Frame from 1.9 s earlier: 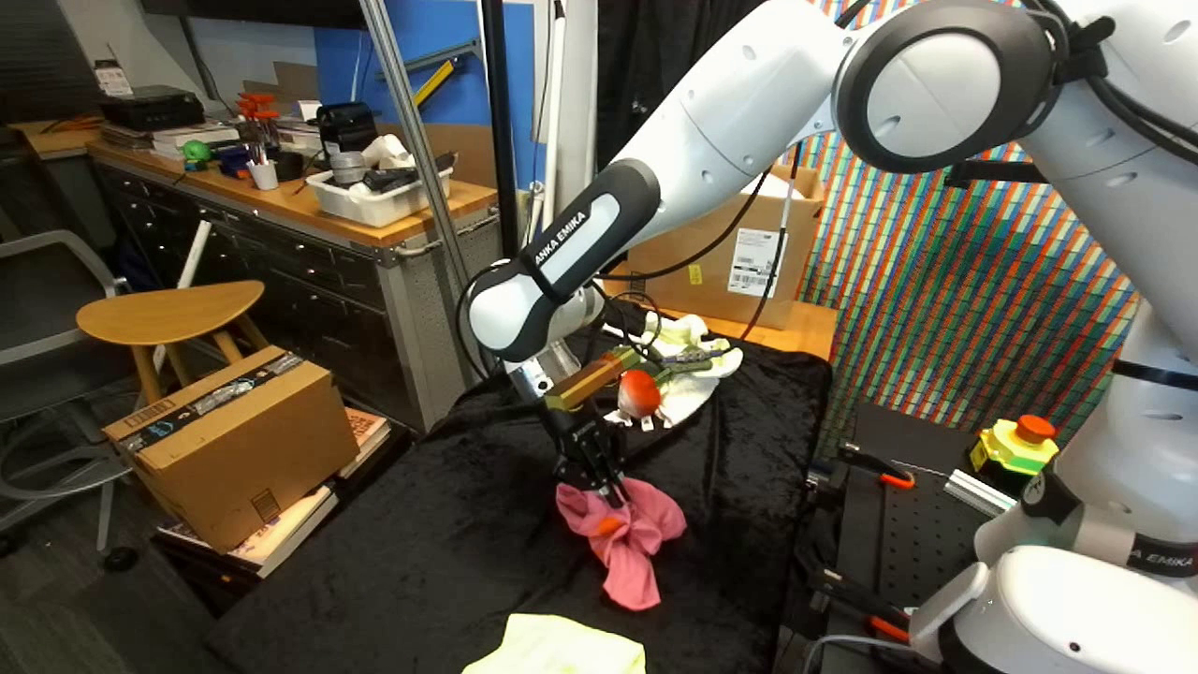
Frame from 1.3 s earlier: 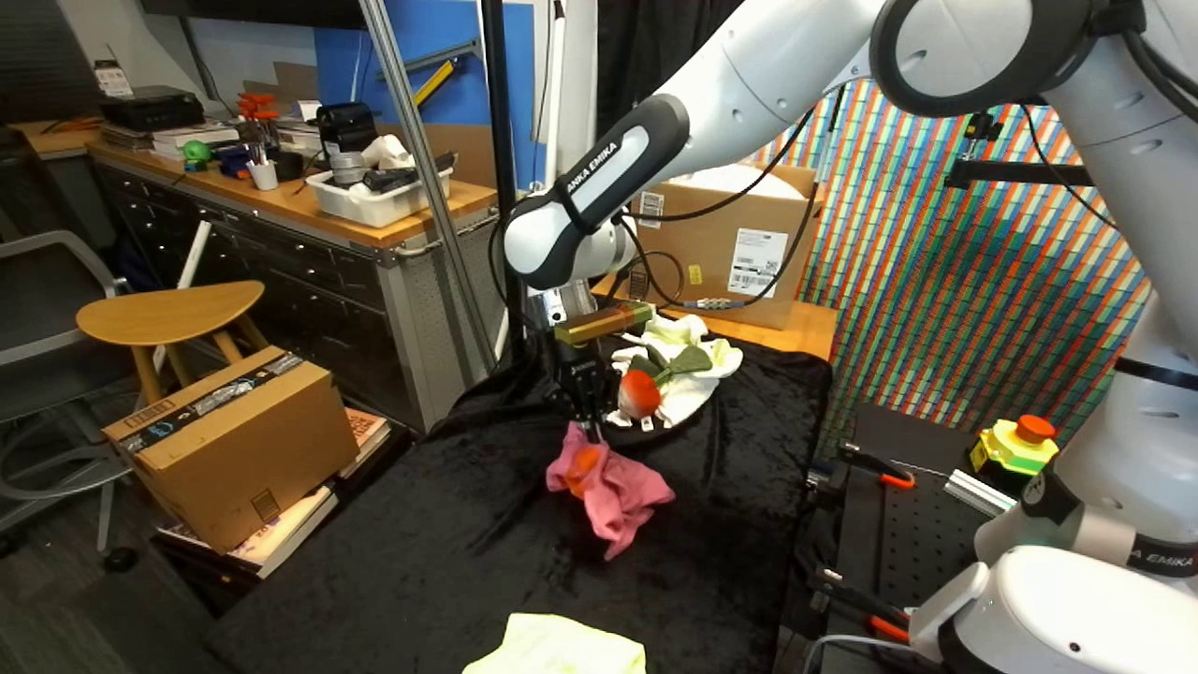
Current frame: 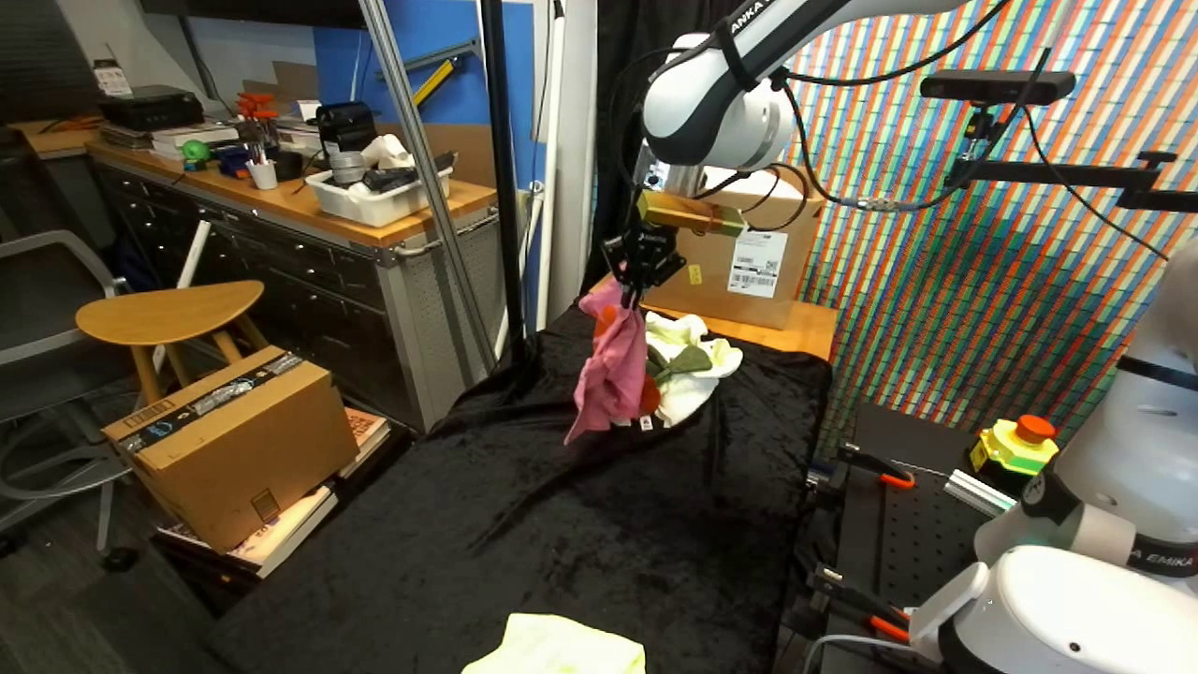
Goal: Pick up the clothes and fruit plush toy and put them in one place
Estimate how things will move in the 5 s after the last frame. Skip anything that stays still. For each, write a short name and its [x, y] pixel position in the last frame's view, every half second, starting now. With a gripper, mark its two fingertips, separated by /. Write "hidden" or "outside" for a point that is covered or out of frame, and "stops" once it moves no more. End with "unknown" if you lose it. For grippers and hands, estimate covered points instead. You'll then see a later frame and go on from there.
pink and orange cloth: [610, 365] [626, 371] [641, 377] [652, 383] stops
gripper: [632, 306]/[627, 306] [661, 308]/[656, 307] [684, 319]/[677, 318] [706, 323]/[669, 317] [690, 326]/[635, 328] [637, 374]/[578, 394] [575, 439]/[522, 481] [538, 479]/[501, 538] [528, 502]/[511, 570] [563, 545]/[558, 616] [548, 588]/[547, 670]

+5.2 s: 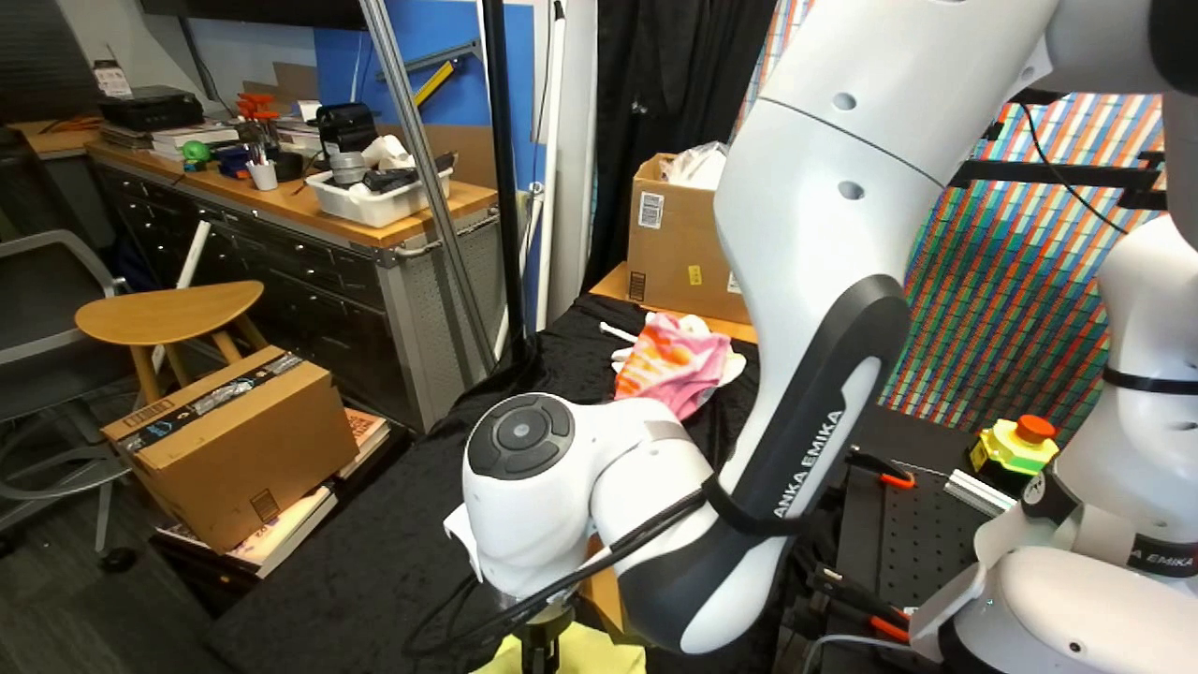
gripper: [542, 607]/outside [530, 649]/outside outside outside outside outside outside [545, 657]/outside [551, 623]/outside [555, 629]/outside [557, 657]/[557, 668]

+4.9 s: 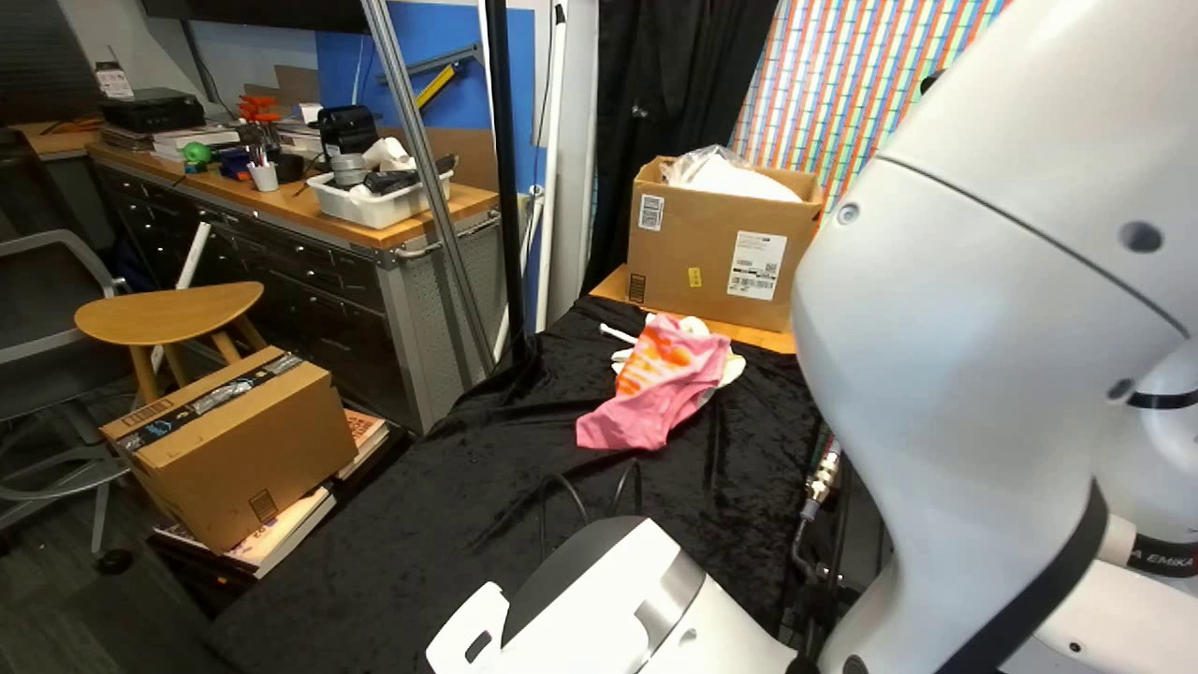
pink and orange cloth: [655, 386] [655, 386] [655, 386] [660, 384] [665, 383] [670, 382] stops
yellow cloth: hidden hidden [573, 665] [593, 562] [612, 459] [631, 363] [636, 352] [640, 344] [640, 360] [640, 373] [640, 373]
gripper: [557, 654]/[557, 672] [552, 651]/[552, 655] [539, 562]/[537, 566] [572, 417]/[570, 419] [639, 307]/[636, 309] [689, 269]/[687, 269] [704, 264]/[701, 264] [705, 269]/[699, 269] [716, 275]/[683, 274] [714, 293]/[662, 304] [753, 317]/[704, 345]

